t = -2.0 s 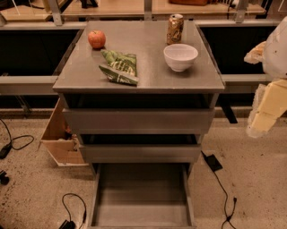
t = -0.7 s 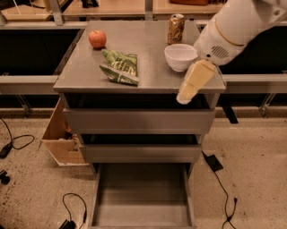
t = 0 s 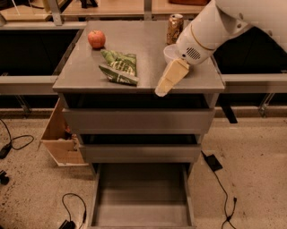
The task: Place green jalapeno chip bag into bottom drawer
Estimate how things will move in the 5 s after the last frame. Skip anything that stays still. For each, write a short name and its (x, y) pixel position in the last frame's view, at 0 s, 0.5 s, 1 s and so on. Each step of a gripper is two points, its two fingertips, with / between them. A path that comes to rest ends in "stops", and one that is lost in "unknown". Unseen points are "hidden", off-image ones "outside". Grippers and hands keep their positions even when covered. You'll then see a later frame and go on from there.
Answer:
green jalapeno chip bag: (120, 68) (120, 68) (120, 68) (119, 68) (118, 68) (118, 67) (121, 68) (136, 69) (152, 79) (166, 103) (180, 128)
robot gripper: (160, 93)/(178, 47) (146, 87)/(164, 45) (128, 80)/(144, 47) (112, 77)/(124, 51) (106, 82)/(113, 60) (108, 77)/(112, 64) (113, 72)/(116, 66) (129, 71)/(132, 64) (145, 81)/(148, 73) (159, 105)/(161, 97) (172, 128)/(175, 121)

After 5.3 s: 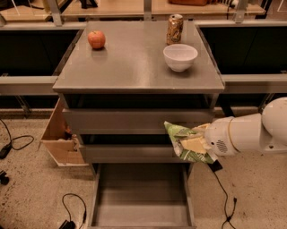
green jalapeno chip bag: (189, 144) (184, 147) (176, 163) (170, 180) (162, 190) (157, 196) (154, 200) (155, 204) (156, 208) (157, 211) (157, 211)
robot gripper: (181, 144)/(184, 136) (177, 147)/(180, 140) (170, 163)/(173, 156) (164, 180)/(165, 174) (156, 189)/(158, 184) (152, 195)/(154, 190) (149, 199)/(151, 194) (147, 200)/(150, 194) (146, 202)/(149, 195) (144, 205)/(150, 195) (143, 207)/(152, 194)

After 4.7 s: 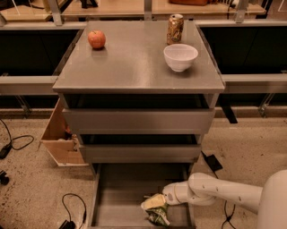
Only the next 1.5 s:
robot gripper: (143, 207)/(152, 194) (143, 206)/(153, 193) (148, 212)/(160, 187) (152, 218)/(165, 182)

